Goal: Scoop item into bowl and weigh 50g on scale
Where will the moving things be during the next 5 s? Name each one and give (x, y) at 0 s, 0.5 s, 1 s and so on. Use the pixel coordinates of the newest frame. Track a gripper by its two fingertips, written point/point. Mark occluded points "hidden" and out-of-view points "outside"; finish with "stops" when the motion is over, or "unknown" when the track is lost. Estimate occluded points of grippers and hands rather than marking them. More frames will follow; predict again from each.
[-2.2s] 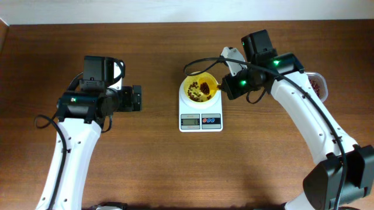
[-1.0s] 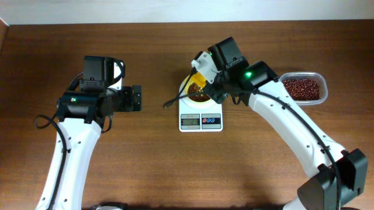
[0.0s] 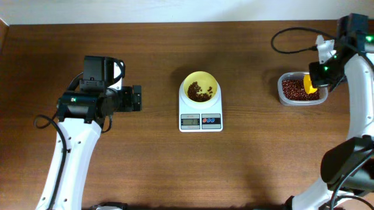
yellow measuring scoop: (311, 83) (300, 89) (309, 90) (322, 87) (285, 76) (217, 74) (210, 75) (209, 78) (207, 80) stops
robot's right gripper: (319, 82)/(319, 82) (303, 88)/(303, 88) (322, 92)/(322, 92) (347, 97)/(347, 97) (307, 81)/(307, 81) (240, 79)/(240, 79) (237, 76)/(237, 76) (228, 78)/(228, 78) (224, 78)/(224, 78) (223, 79)/(223, 79) (220, 82)/(220, 82)

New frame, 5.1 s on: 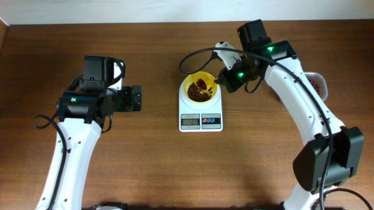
yellow measuring scoop: (207, 82) (206, 82) (204, 83) (203, 84) (201, 85) (200, 86) (202, 80) (203, 73) (211, 70) (241, 76) (272, 83)
robot's right gripper: (220, 82)/(220, 82) (220, 81)/(221, 81) (220, 82)/(221, 82) (218, 83)/(218, 83) (221, 83)/(221, 82) (213, 87)/(213, 87) (220, 75)/(220, 75) (222, 75)/(222, 75) (222, 60)/(222, 60) (324, 79)/(324, 79) (315, 82)/(315, 82)

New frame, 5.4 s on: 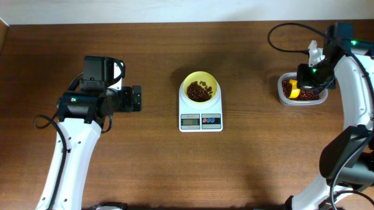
yellow measuring scoop: (296, 89) (306, 90) (319, 84) (296, 58) (222, 67) (209, 73) (209, 74) (206, 74) (204, 78) (205, 80) (202, 69)
robot's right gripper: (301, 87)/(301, 87) (316, 90)/(316, 90) (337, 89)/(337, 89) (317, 69)/(318, 69) (229, 72)/(229, 72) (225, 76)/(225, 76) (222, 76)/(222, 76) (223, 72)/(223, 72) (217, 78)/(217, 78) (217, 79)/(217, 79) (216, 70)/(216, 70)

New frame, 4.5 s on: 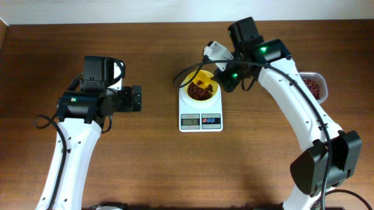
yellow measuring scoop: (205, 80) (202, 69) (249, 73) (296, 78) (305, 83) (287, 87) (258, 83) (229, 79) (206, 76) (207, 78) (209, 78)
robot's right gripper: (217, 79)/(217, 79) (216, 70)/(216, 70) (237, 56)/(238, 56) (315, 85)/(315, 85) (311, 89)/(311, 89) (304, 86)/(304, 86) (332, 84)/(332, 84) (249, 61)/(249, 61) (219, 79)/(219, 79) (221, 78)/(221, 78) (223, 79)/(223, 79)

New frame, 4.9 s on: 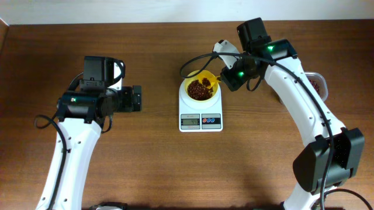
yellow measuring scoop: (209, 79) (209, 76) (205, 77) (211, 73) (208, 77) (204, 80) (232, 80) (282, 81) (318, 84) (300, 87) (303, 90)
robot's right gripper: (223, 79)/(223, 79) (223, 76)/(223, 76) (218, 77)/(218, 77) (230, 71)/(230, 71) (220, 79)/(220, 79) (215, 81)/(215, 81) (218, 77)/(218, 77) (260, 59)/(260, 59) (335, 86)/(335, 86) (307, 85)/(324, 100) (318, 96)/(340, 113)

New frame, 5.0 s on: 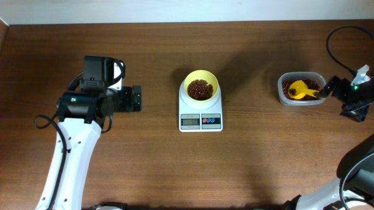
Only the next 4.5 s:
robot's right gripper: (318, 96)/(340, 113) (314, 87)/(332, 106) (328, 86)/(348, 108) (331, 99)/(359, 117) (336, 85)/(365, 102) (282, 84)/(319, 80) (277, 122)/(312, 118) (278, 121)/(311, 120) (274, 126)/(306, 126) (274, 127)/(306, 126)

